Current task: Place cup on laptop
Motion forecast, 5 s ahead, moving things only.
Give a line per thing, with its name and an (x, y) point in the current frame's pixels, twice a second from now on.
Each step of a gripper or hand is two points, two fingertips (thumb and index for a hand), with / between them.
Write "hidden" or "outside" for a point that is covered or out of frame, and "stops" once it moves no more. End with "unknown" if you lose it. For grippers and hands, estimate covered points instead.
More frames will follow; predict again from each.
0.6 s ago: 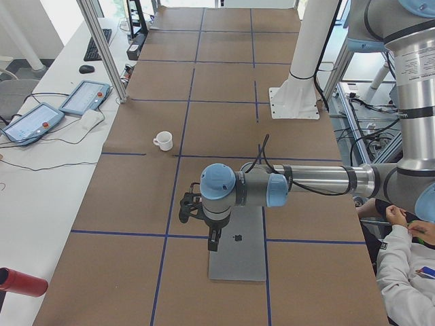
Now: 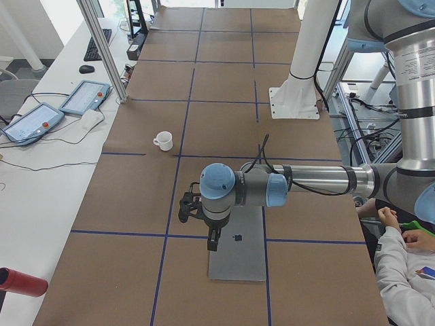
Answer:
white cup: (164, 141) (164, 141) (164, 141) (164, 141) (164, 141) (164, 141) (164, 141) (164, 138) (165, 135) (165, 132) (182, 159)
black robot gripper: (212, 251)/(213, 244) (190, 218)/(192, 212) (168, 185)/(170, 180) (151, 157)/(152, 152) (149, 145)/(150, 141) (150, 143)/(151, 139) (154, 149)/(155, 145) (154, 146)/(155, 142) (154, 141)/(155, 137) (154, 136)/(154, 133) (170, 165)/(171, 162)
human hand on the left: (394, 213)/(387, 209) (398, 220)/(392, 216) (403, 227)/(398, 223) (405, 232)/(402, 228) (402, 230)/(400, 226) (396, 229)/(393, 224) (386, 229)/(381, 223) stops
human hand on the right: (406, 245)/(402, 236) (407, 240)/(403, 232) (407, 234)/(404, 227) (407, 230)/(404, 224) (405, 231)/(402, 226) outside outside outside outside outside outside

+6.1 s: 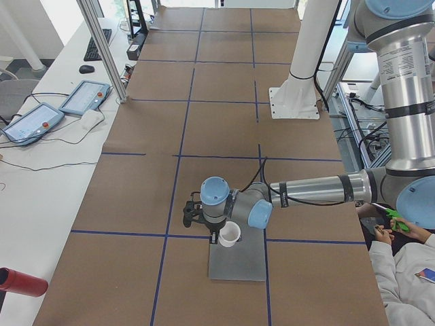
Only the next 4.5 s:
black robot gripper: (213, 244)/(214, 241) (217, 243)/(218, 240) (220, 243)/(221, 240) (219, 244)/(220, 239) (218, 245)/(219, 238) (209, 247)/(210, 240) (204, 251)/(205, 244) (199, 256)/(200, 248) stops
human hand on the left: (384, 230)/(376, 227) (386, 230)/(379, 226) (388, 229)/(383, 225) (389, 229)/(384, 225) stops

